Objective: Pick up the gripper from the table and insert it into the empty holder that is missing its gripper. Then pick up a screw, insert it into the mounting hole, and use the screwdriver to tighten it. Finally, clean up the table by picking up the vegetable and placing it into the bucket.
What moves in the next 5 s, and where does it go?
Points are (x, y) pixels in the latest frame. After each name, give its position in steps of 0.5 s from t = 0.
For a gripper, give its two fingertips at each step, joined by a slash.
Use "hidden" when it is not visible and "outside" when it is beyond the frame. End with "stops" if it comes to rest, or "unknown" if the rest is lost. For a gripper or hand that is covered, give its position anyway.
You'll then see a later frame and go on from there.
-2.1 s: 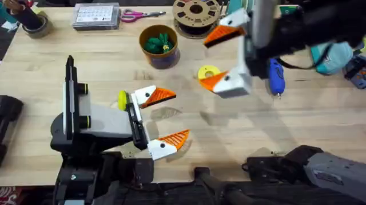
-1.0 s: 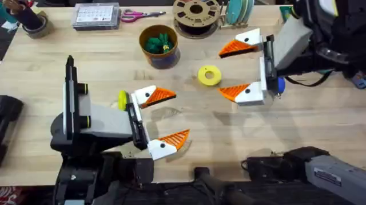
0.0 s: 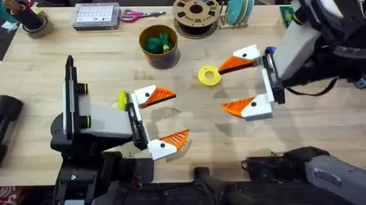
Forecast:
left gripper: (176, 96)/(189, 129) (176, 96)/(189, 128) (181, 108)/(184, 114) stops
right gripper: (218, 73)/(221, 105) (217, 72)/(222, 106) (217, 72)/(222, 106) (235, 60)/(225, 82) (266, 44)/(256, 57) (286, 43)/(271, 52) (316, 47)/(282, 49) (310, 53)/(276, 51) (297, 57)/(268, 56) (289, 61)/(263, 60) (285, 66)/(260, 65)

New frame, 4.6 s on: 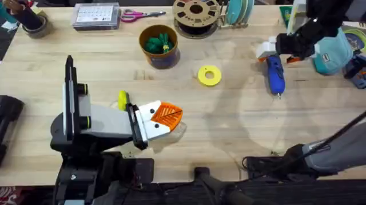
blue electric screwdriver: (275, 72) (275, 72) (275, 71) (275, 69) (281, 48) (295, 1) hidden hidden (167, 1) (153, 7) (140, 12)
right gripper: (288, 62)/(262, 61) (285, 67)/(260, 66) (283, 67)/(263, 67) (283, 64)/(268, 64) (287, 55)/(271, 54) outside outside outside outside outside outside

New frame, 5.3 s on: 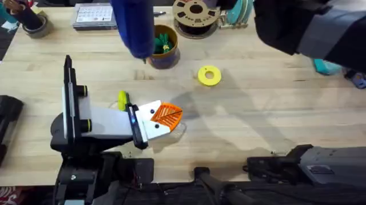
blue electric screwdriver: (133, 14) (127, 20) (125, 26) (122, 32) (120, 39) (118, 51) (120, 58) (123, 63) (125, 66) (126, 68) (127, 70)
right gripper: outside (109, 0)/(104, 2) (109, 7)/(107, 18) (109, 13)/(110, 34) (110, 20)/(113, 50) (112, 41)/(114, 71) (115, 50)/(117, 79) (118, 54)/(121, 84) (120, 57)/(123, 86) (120, 58)/(124, 87) (121, 59)/(125, 88)

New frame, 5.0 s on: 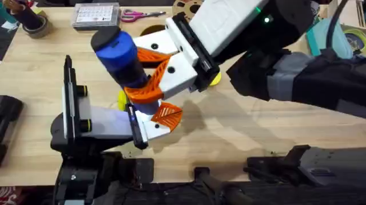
blue electric screwdriver: (127, 70) (127, 70) (126, 69) (125, 68) (125, 68) (126, 69) (126, 69) (122, 55) (117, 36) (112, 17) (144, 13)
right gripper: (121, 59)/(125, 88) (121, 60)/(125, 88) (121, 58)/(124, 87) (120, 57)/(123, 86) (120, 57)/(123, 86) (120, 58)/(123, 86) (121, 59)/(123, 86) (112, 42)/(111, 62) (100, 21)/(96, 31) (89, 0)/(81, 0) outside

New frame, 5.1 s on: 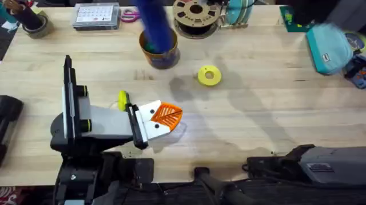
blue electric screwdriver: (152, 11) hidden hidden (255, 48) (255, 58) stops
left gripper: (182, 110)/(183, 112) (182, 110)/(183, 112) (182, 110)/(183, 112) (182, 110)/(183, 112) (182, 110)/(183, 112) (182, 110)/(183, 112) (177, 98)/(188, 126) (151, 68)/(176, 96) (99, 34)/(141, 49) (91, 30)/(126, 31) (101, 47)/(128, 46)
right gripper: outside outside outside (248, 43)/(244, 55) (247, 50)/(243, 66) (250, 39)/(244, 64) (249, 7)/(244, 23) (262, 0)/(246, 2) (294, 7)/(257, 20) (293, 36)/(256, 62) (294, 47)/(258, 71)

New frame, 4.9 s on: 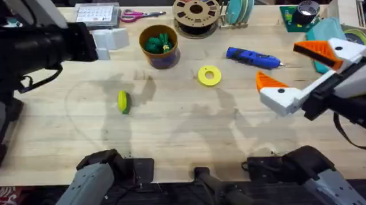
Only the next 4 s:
yellow toy corn cob: (123, 102) (123, 102) (123, 102) (123, 102) (123, 102) (122, 102) (115, 79) (106, 40) (144, 31)
left gripper: (102, 41)/(128, 41) (98, 69)/(127, 67) (93, 94)/(130, 84) (103, 102)/(134, 92) (111, 106)/(132, 98) (115, 105)/(128, 101) (110, 80)/(120, 78) (100, 40)/(112, 37) (139, 29)/(150, 28)

